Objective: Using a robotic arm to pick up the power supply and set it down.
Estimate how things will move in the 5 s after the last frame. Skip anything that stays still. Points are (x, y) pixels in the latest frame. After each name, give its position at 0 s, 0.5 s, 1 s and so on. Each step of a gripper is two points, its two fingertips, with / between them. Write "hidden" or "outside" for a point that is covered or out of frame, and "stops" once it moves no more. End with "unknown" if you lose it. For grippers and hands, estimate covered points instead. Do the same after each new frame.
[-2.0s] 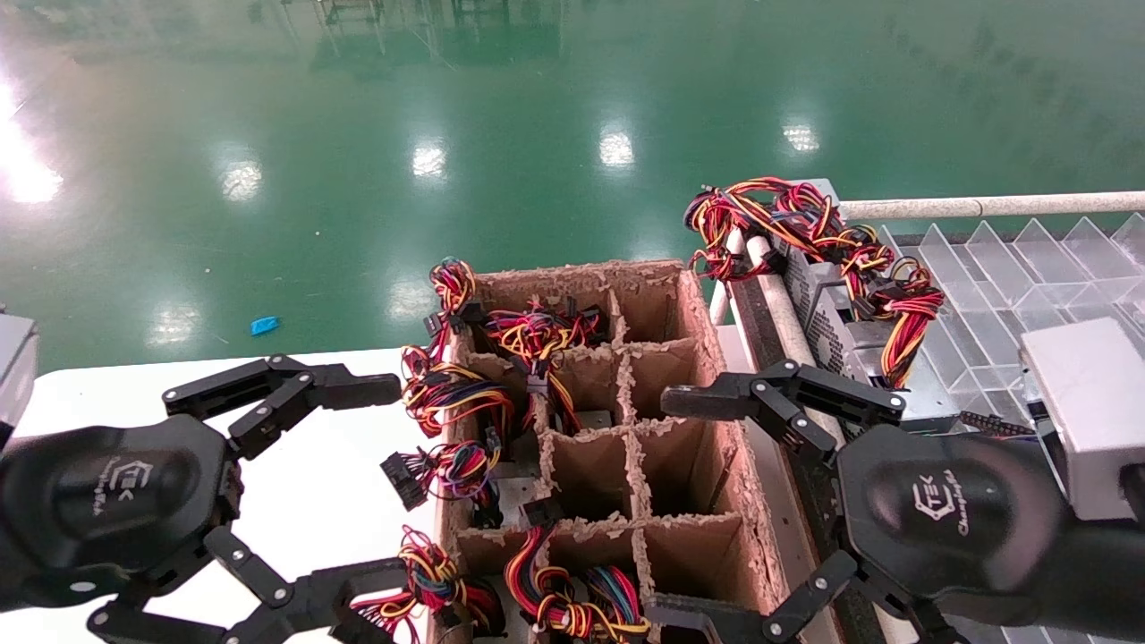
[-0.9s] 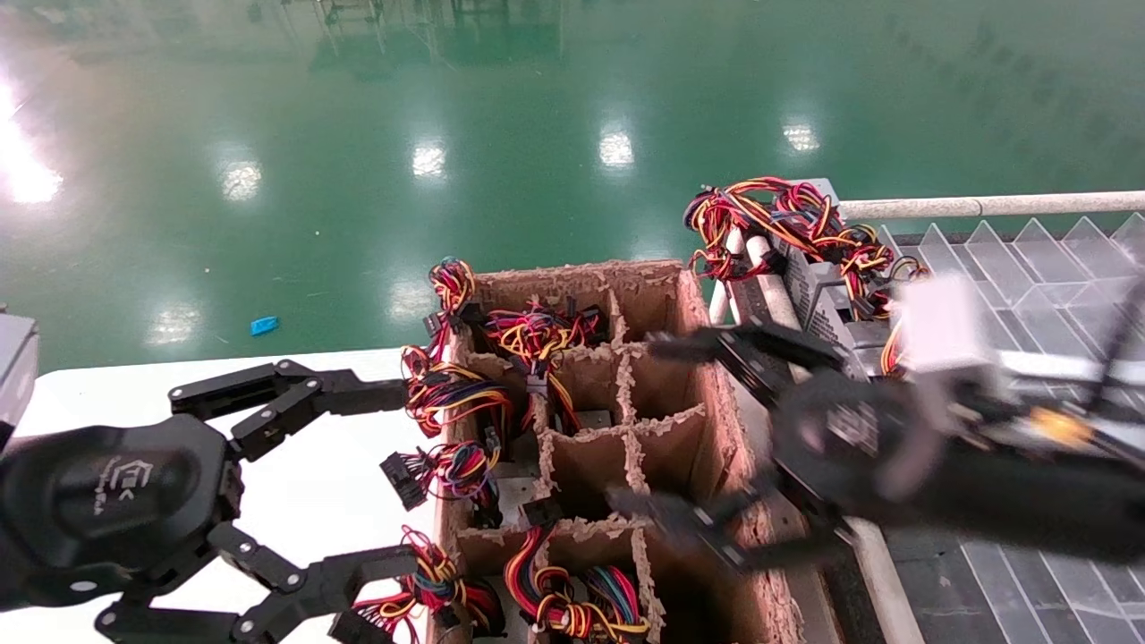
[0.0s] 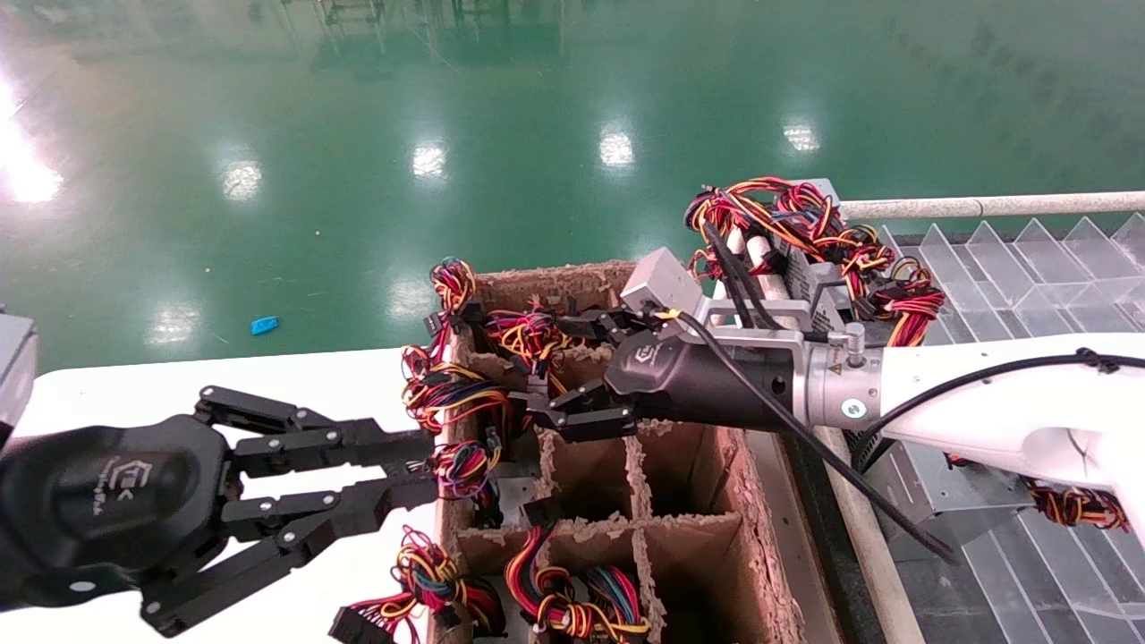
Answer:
grey power supply with cable bundle: (569, 415) (569, 415) (570, 414) (571, 413) (580, 372) (631, 261) (738, 141) (887, 73) (964, 133) (931, 174) (929, 183)
robot's left gripper: (435, 498)/(432, 442) (437, 475)/(436, 463) stops
robot's right gripper: (540, 415)/(575, 352) (538, 395)/(568, 348) (545, 385)/(560, 361) (550, 367)/(557, 354) (558, 282)/(563, 265) (598, 79)/(601, 54) outside outside outside (996, 38)/(1006, 21) (989, 64)/(998, 48)

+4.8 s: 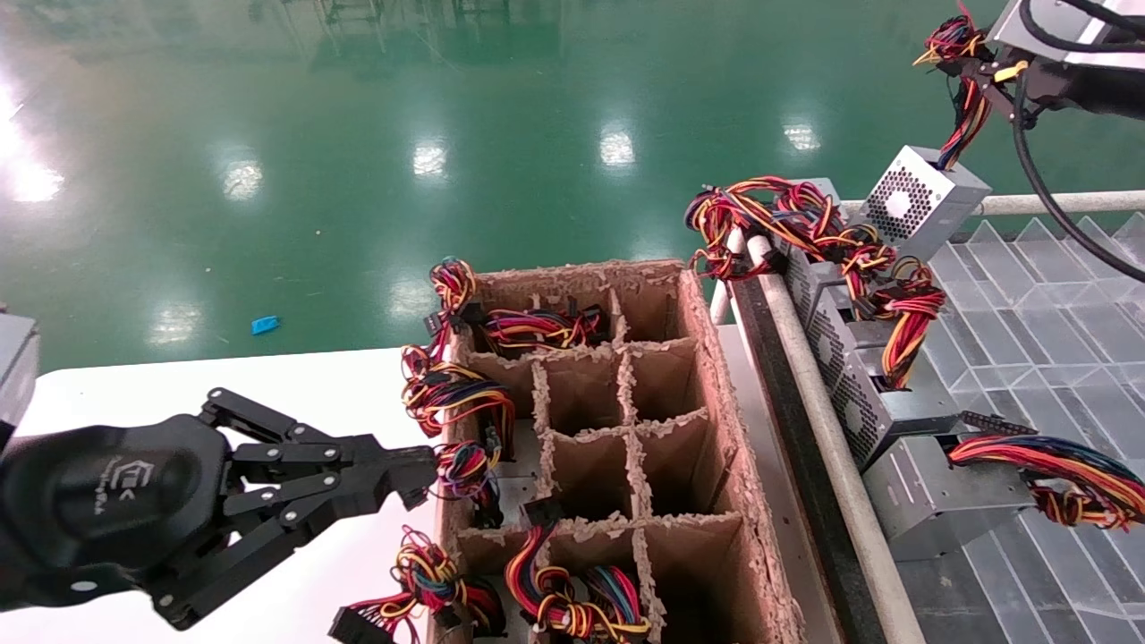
grey power supply with cable bundle: (928, 182) (930, 184) (924, 182) (918, 179) (893, 185) (885, 190) (884, 199) (875, 200) stops
robot's right gripper: (988, 57)/(997, 41) (973, 72)/(982, 57) (955, 77)/(964, 63) (970, 66)/(980, 52) (921, 76)/(930, 63) (892, 92)/(901, 80) (884, 106)/(893, 93) (877, 95)/(894, 70) (855, 68)/(894, 10) (822, 101)/(881, 24) (777, 164)/(834, 86)

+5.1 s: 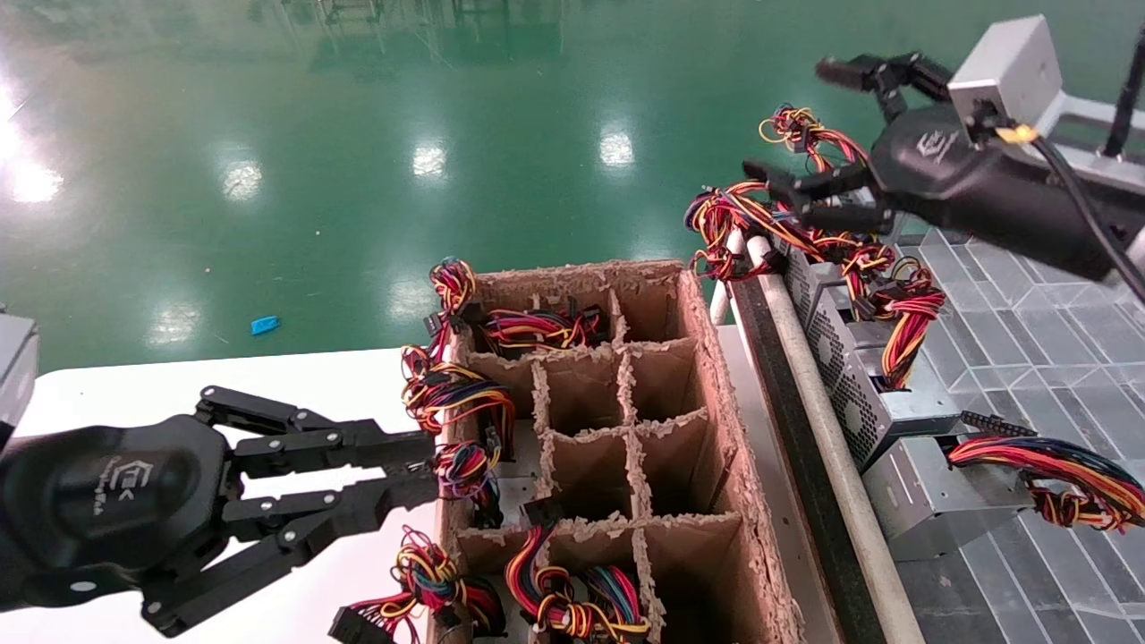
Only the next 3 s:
robot's left gripper: (437, 479)/(436, 459) (433, 509)/(429, 433) (417, 551)/(411, 405) (405, 570)/(400, 394) stops
robot's right gripper: (767, 183)/(822, 104) (715, 331)/(752, 236) (694, 610)/(696, 446) outside/(693, 472) (694, 624)/(695, 455) (694, 616)/(696, 451) (694, 614)/(696, 449)

